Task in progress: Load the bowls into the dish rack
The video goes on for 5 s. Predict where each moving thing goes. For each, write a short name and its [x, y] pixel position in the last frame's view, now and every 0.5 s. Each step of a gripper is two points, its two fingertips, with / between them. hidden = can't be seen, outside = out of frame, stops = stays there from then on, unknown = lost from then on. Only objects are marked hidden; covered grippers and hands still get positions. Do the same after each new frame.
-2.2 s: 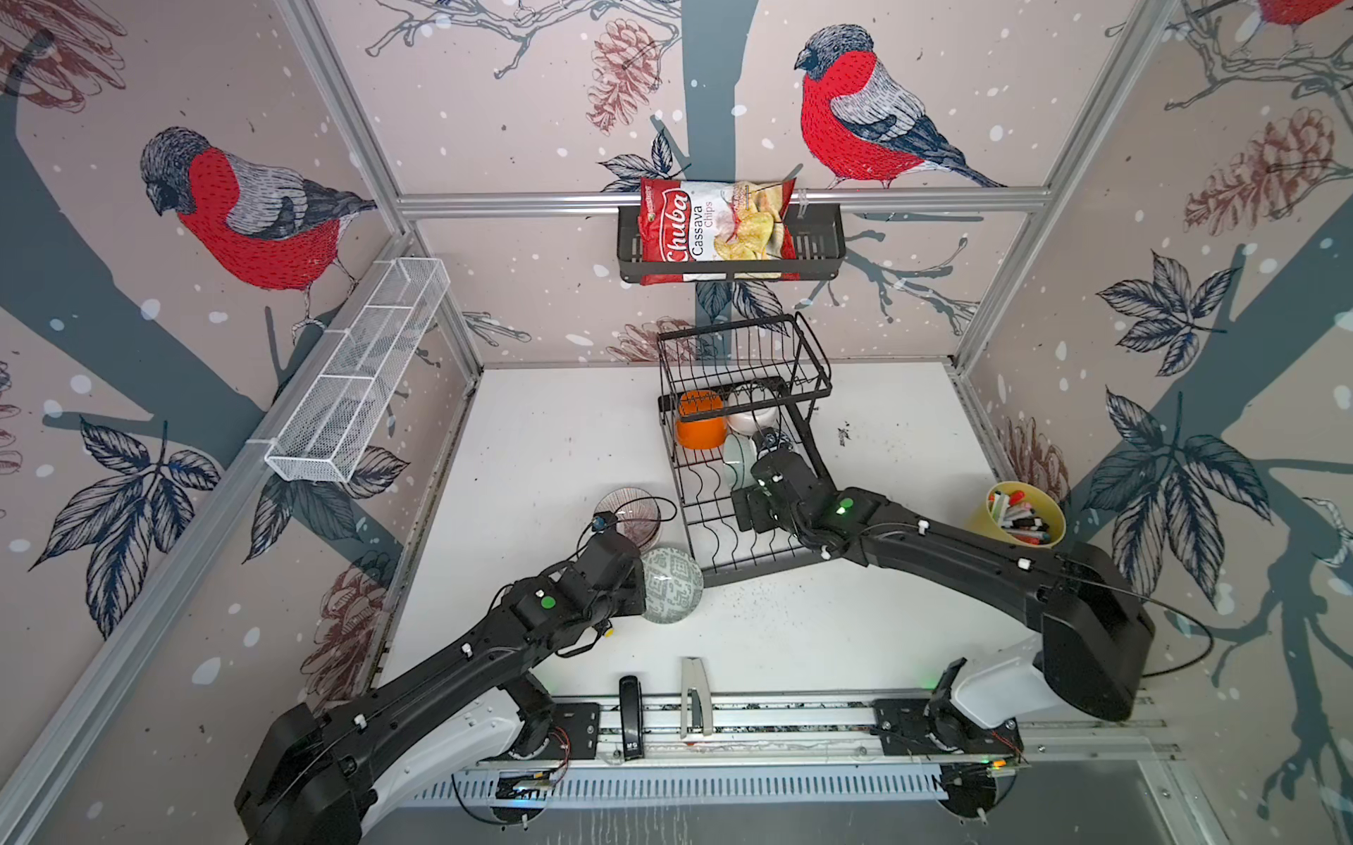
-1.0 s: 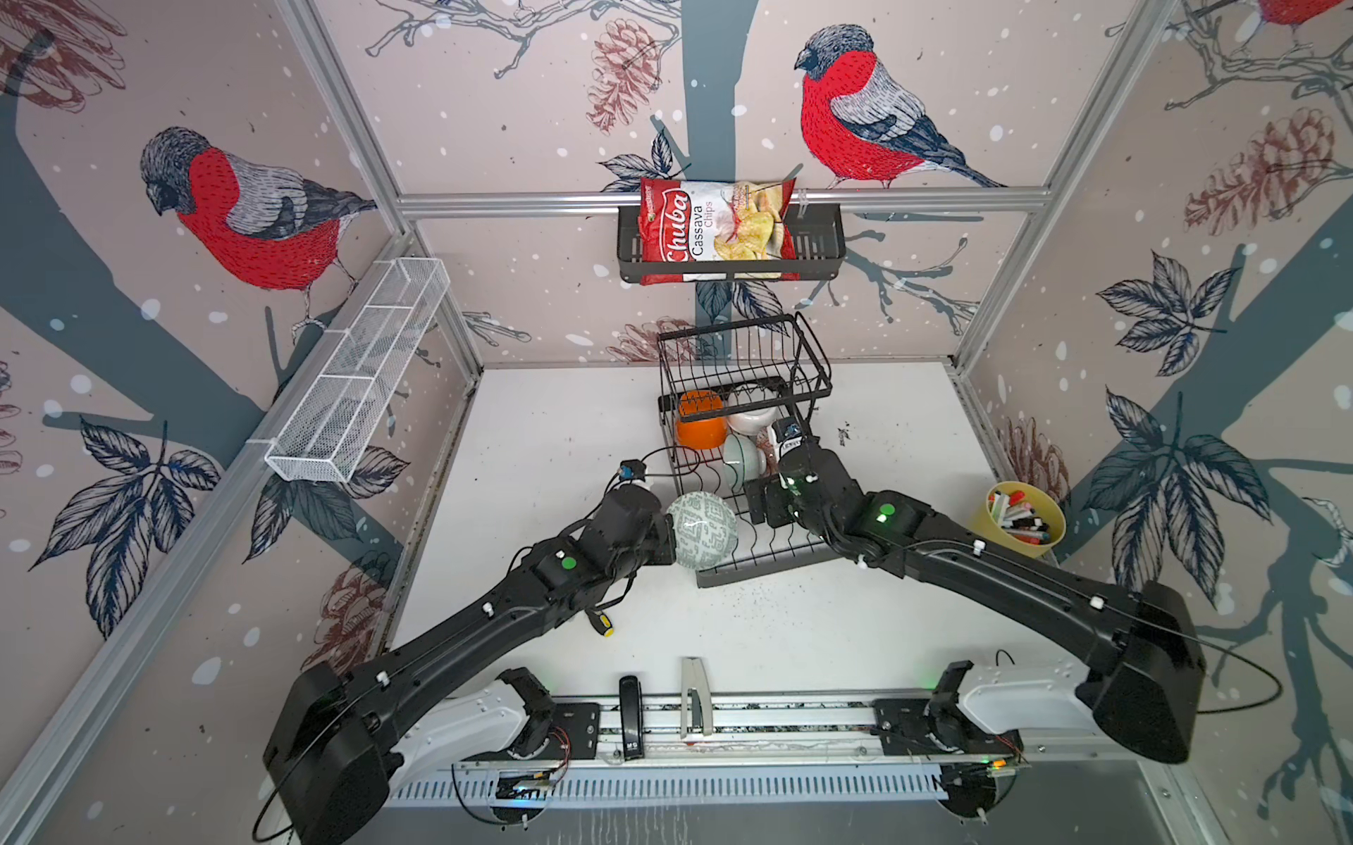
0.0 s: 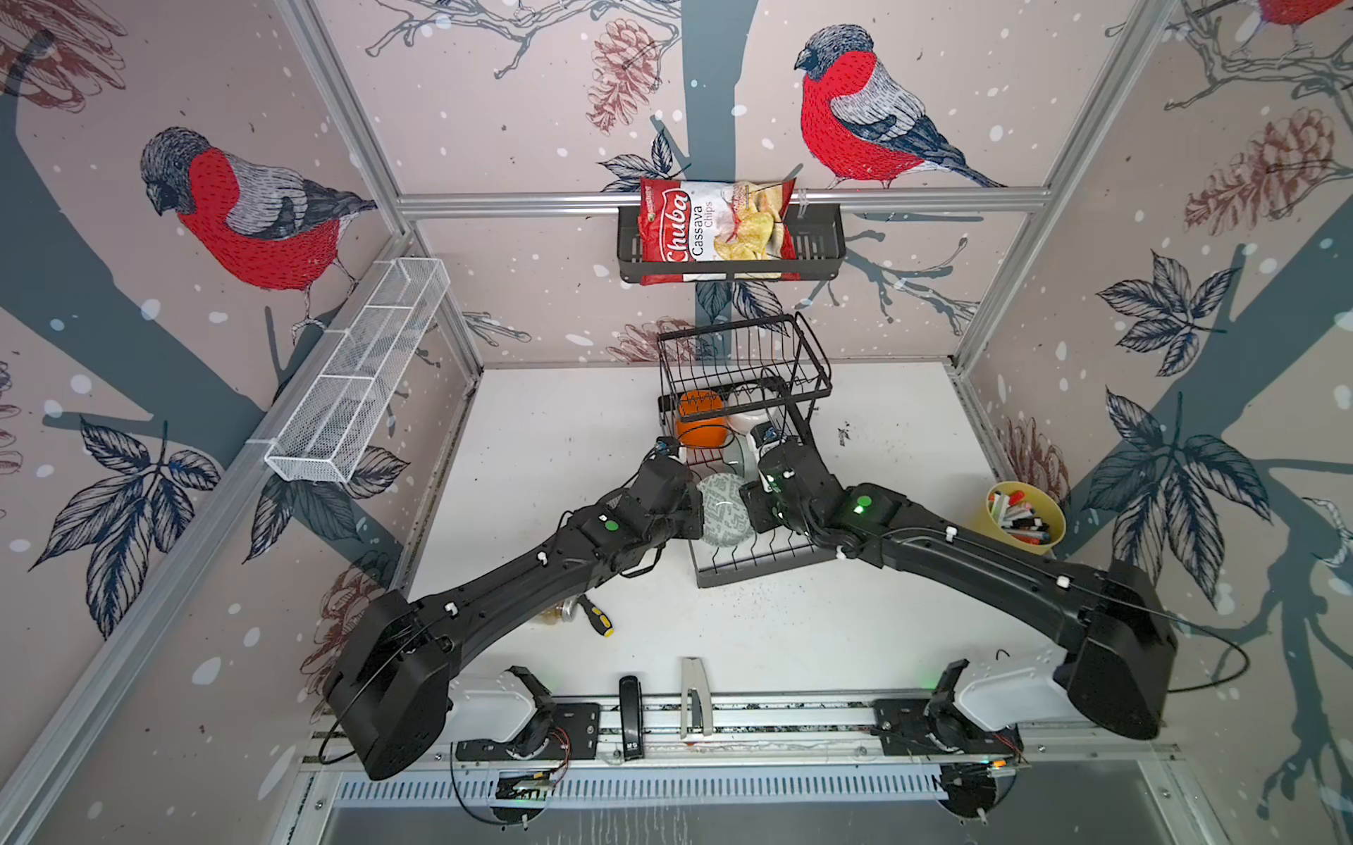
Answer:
robot's left gripper: [693, 503]/[696, 503] [690, 501]/[693, 502] [689, 501]/[692, 501] [685, 502]/[692, 502] [651, 499]/[701, 497] [631, 499]/[680, 493] [621, 500]/[669, 492] [619, 500]/[668, 492] stops
robot's right gripper: [740, 492]/[765, 483] [743, 497]/[760, 490] [746, 496]/[753, 493] [744, 494]/[747, 492] [746, 486]/[749, 484] [738, 479]/[741, 478] [735, 470]/[738, 469] [731, 460]/[734, 459] [728, 457]/[730, 455] stops

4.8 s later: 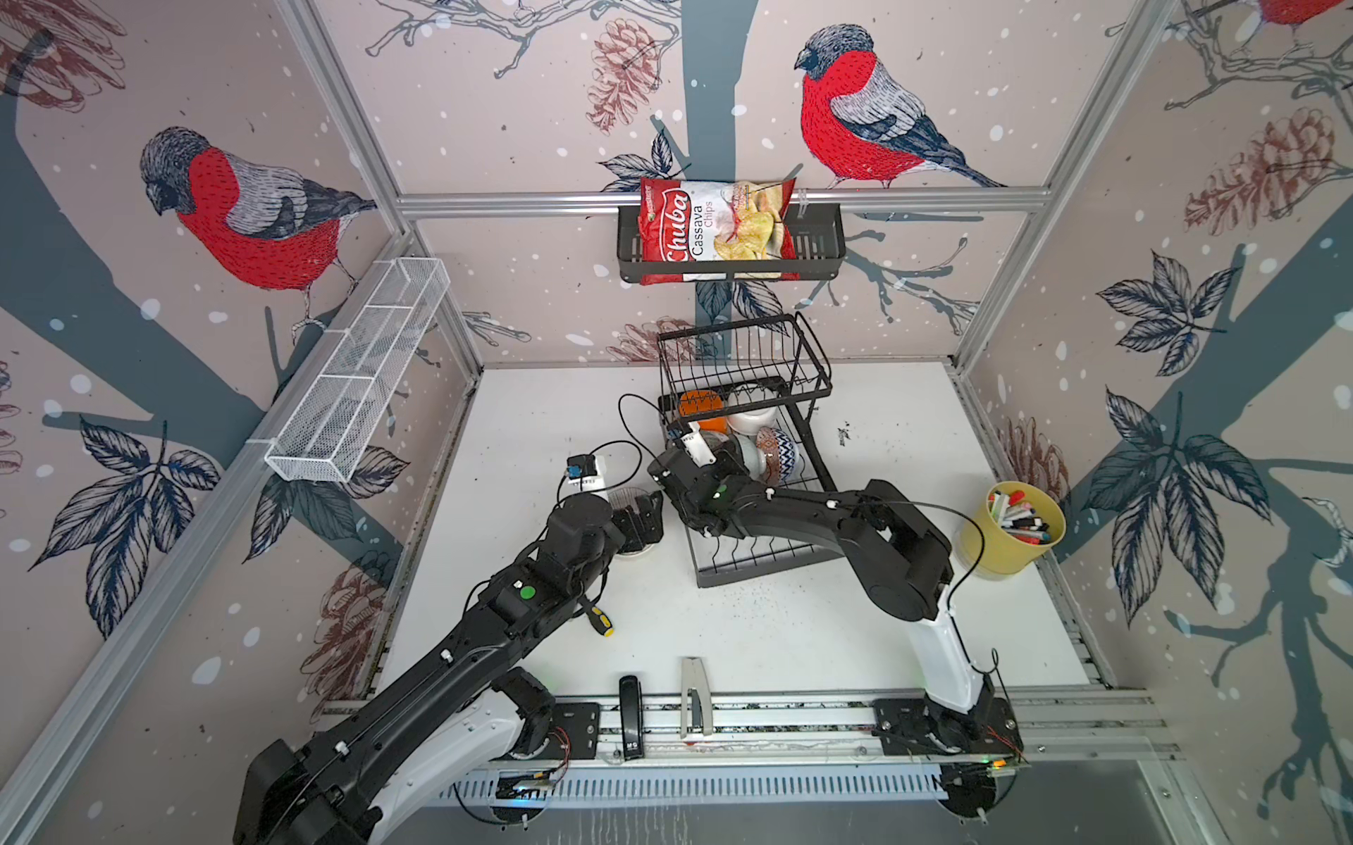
robot's left gripper: [611, 503]/[660, 495] [610, 505]/[659, 496] [610, 507]/[659, 498] [606, 511]/[655, 502] [594, 517]/[645, 507] [582, 521]/[634, 510] [577, 522]/[629, 509] [577, 522]/[628, 509] [577, 518]/[627, 504] [582, 511]/[631, 501] [588, 511]/[638, 499]
robot's right gripper: [728, 446]/[730, 444] [727, 445]/[730, 444] [730, 444]/[732, 443] [725, 448]/[727, 446] [717, 451]/[719, 450] [707, 455]/[711, 452] [698, 458]/[706, 451] [691, 461]/[709, 446] [691, 463]/[721, 442] [700, 466]/[735, 443] [718, 468]/[759, 449]

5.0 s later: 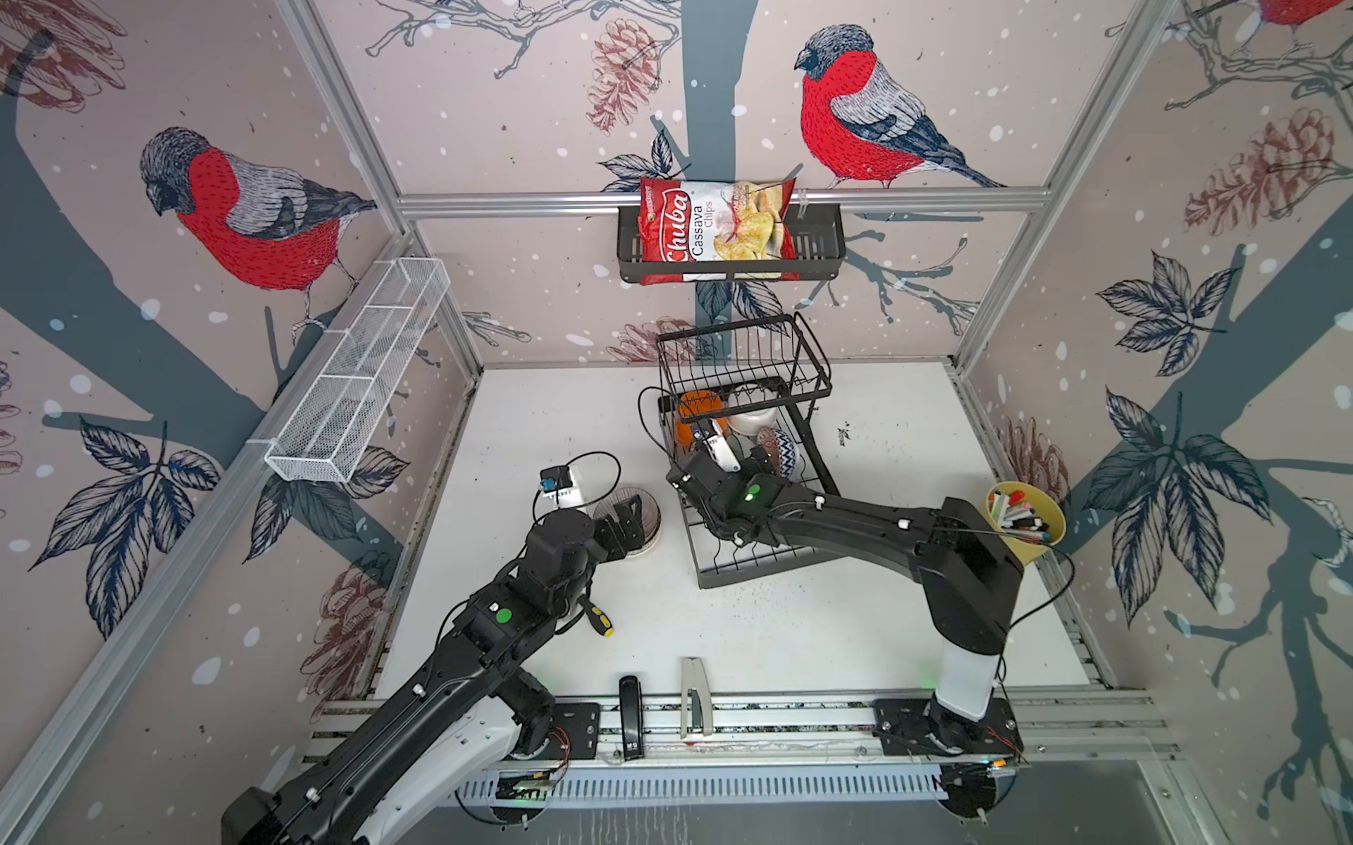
pink striped bowl: [630, 518] [630, 518] [630, 518] [630, 518] [630, 518] [630, 518] [632, 518] [634, 512] [639, 508] [651, 509] [670, 511]
robot's left gripper: [587, 511]/[638, 499] [577, 516]/[627, 499] [583, 524]/[621, 510] [587, 527]/[616, 518] [591, 532]/[607, 526] [597, 526]/[601, 525] [597, 521]/[600, 520] [597, 514]/[600, 513] [604, 507]/[607, 507] [621, 506]/[623, 505] [640, 508]/[643, 508]
robot's right gripper: [719, 469]/[759, 450] [727, 486]/[772, 467] [741, 502]/[788, 484] [748, 503]/[795, 486] [746, 505]/[792, 488] [743, 506]/[789, 489] [739, 504]/[785, 487] [732, 501]/[777, 484] [700, 493]/[744, 475] [674, 498]/[709, 481] [683, 501]/[708, 489]

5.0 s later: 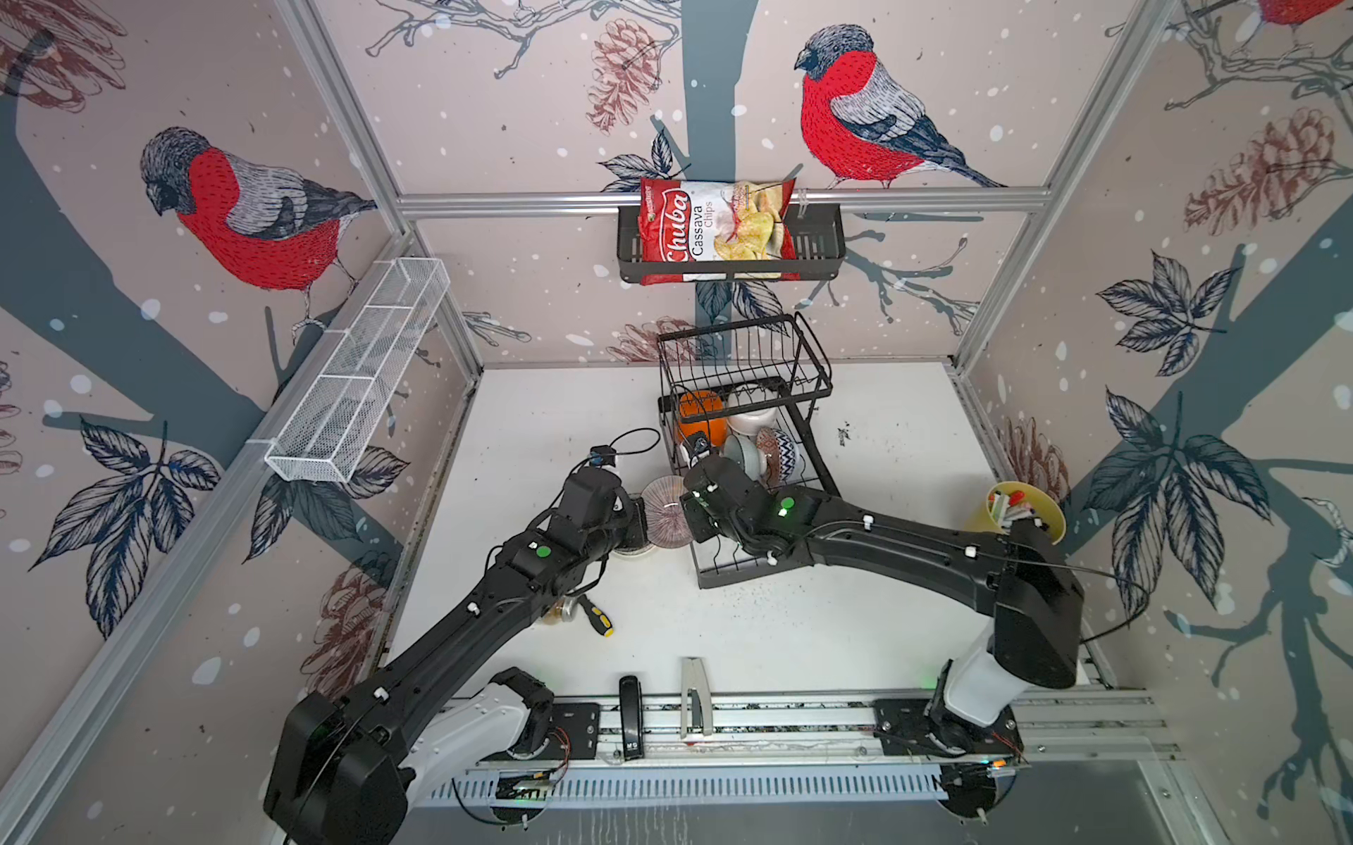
pink striped bowl: [670, 511] [689, 509] [704, 508] [714, 509] [736, 505] [769, 494] [791, 490] [791, 492] stops
robot's left gripper: [640, 508]/[643, 508] [660, 506]/[663, 506] [675, 503]/[677, 503] [684, 497]/[692, 497] [665, 494]/[712, 492] [651, 499]/[699, 497] [636, 501]/[684, 498] [620, 504]/[668, 498] [604, 499]/[653, 490] [595, 497]/[644, 490] [591, 497]/[641, 491]
robot's right gripper: [683, 501]/[708, 489] [710, 497]/[726, 491] [731, 493]/[733, 492] [744, 494]/[747, 493] [760, 496]/[763, 495] [803, 482]/[807, 482] [826, 477]/[830, 476] [838, 476]/[841, 475] [833, 489]/[836, 488] stops

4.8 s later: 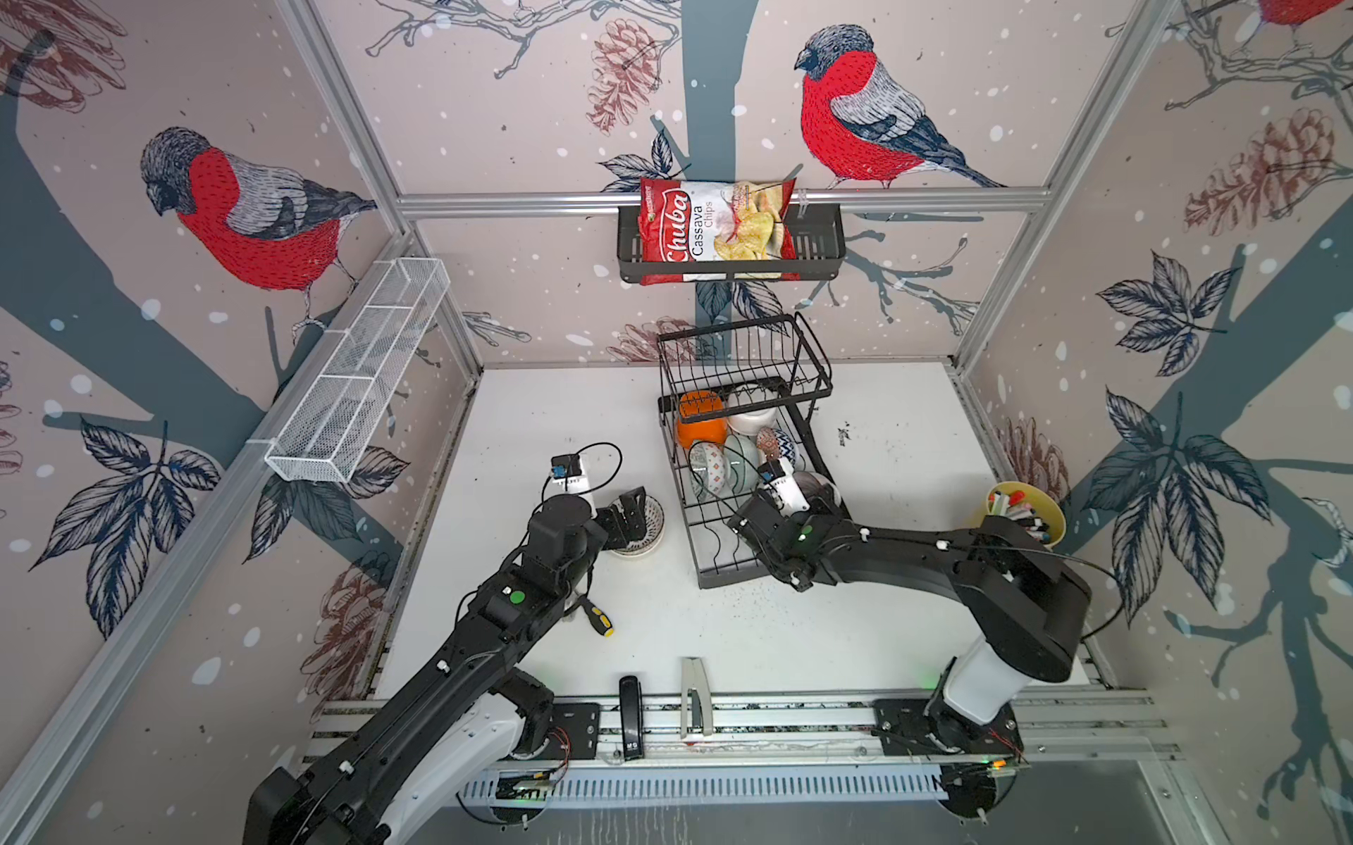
robot's left gripper: [592, 497]/[642, 491] [590, 500]/[640, 493] [588, 500]/[639, 493] [587, 501]/[638, 493] [586, 502]/[637, 495] [587, 506]/[637, 498] [585, 515]/[636, 505] [581, 529]/[632, 517] [571, 535]/[621, 519] [561, 547]/[609, 526] [560, 542]/[605, 520]
robot's right gripper: [827, 489]/[829, 488] [821, 486]/[823, 484] [816, 494]/[818, 493] [804, 502]/[812, 497] [791, 508]/[812, 494] [784, 503]/[816, 484] [767, 501]/[807, 477] [746, 484]/[791, 464] [702, 475]/[733, 461] [663, 495]/[685, 483] [645, 509]/[663, 497]

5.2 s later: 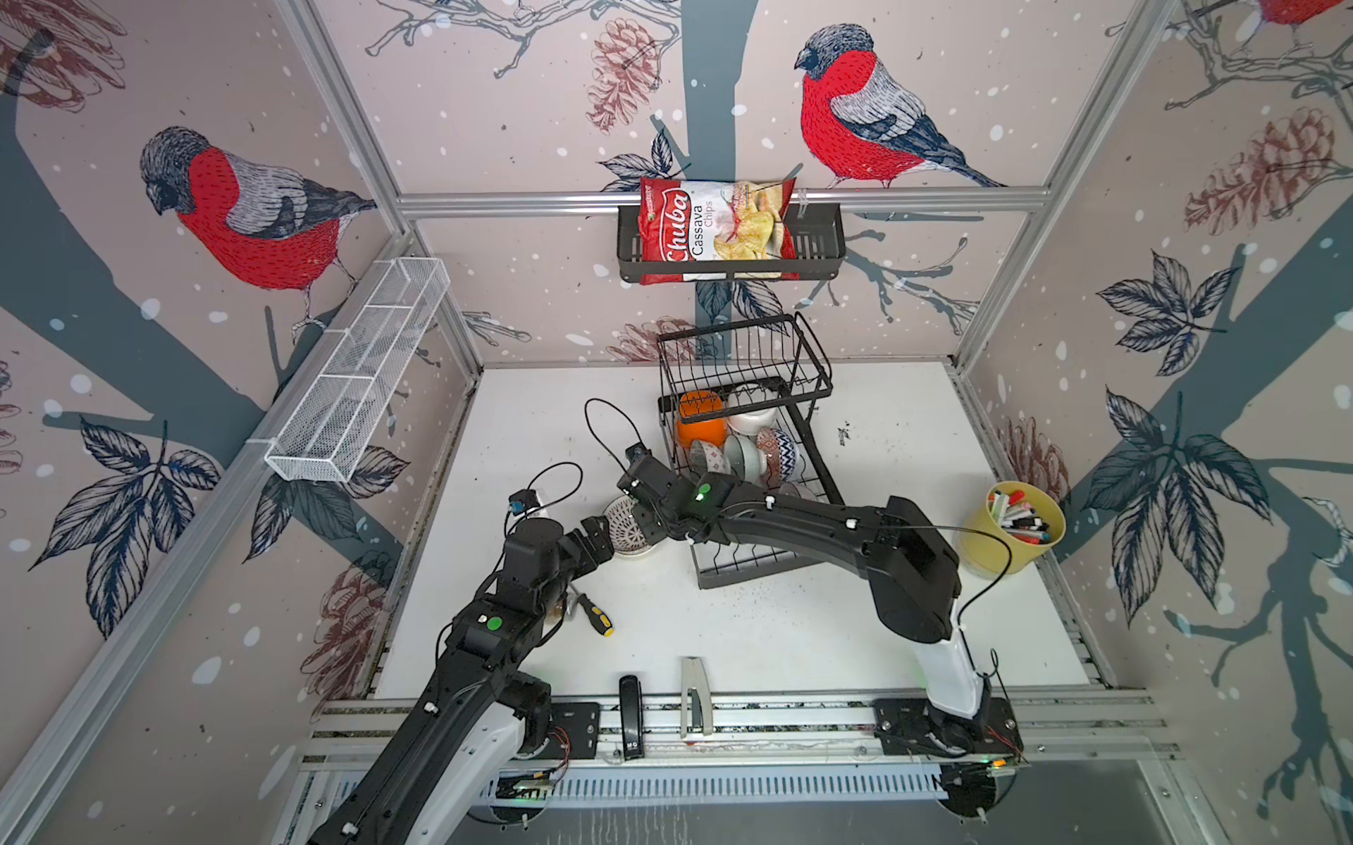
white lattice-patterned bowl: [632, 522] [632, 522] [632, 521] [630, 517] [635, 506] [668, 499] [716, 502] [743, 517] [765, 522] stops
robot's left gripper: [560, 542]/[605, 520] [562, 541]/[607, 520] [562, 541]/[607, 520] [561, 541]/[607, 520] [560, 538]/[605, 517] [571, 529]/[615, 513] [594, 525]/[634, 512] [612, 524]/[651, 511] [614, 518]/[654, 505] [614, 514]/[655, 503] [608, 504]/[649, 496]
robot's right gripper: [645, 513]/[663, 502] [652, 515]/[663, 507] [651, 506]/[655, 504] [652, 503]/[655, 501] [656, 486]/[659, 485] [695, 478]/[698, 477] [748, 481]/[752, 480] [773, 492]/[776, 490] [792, 503]/[795, 502] stops

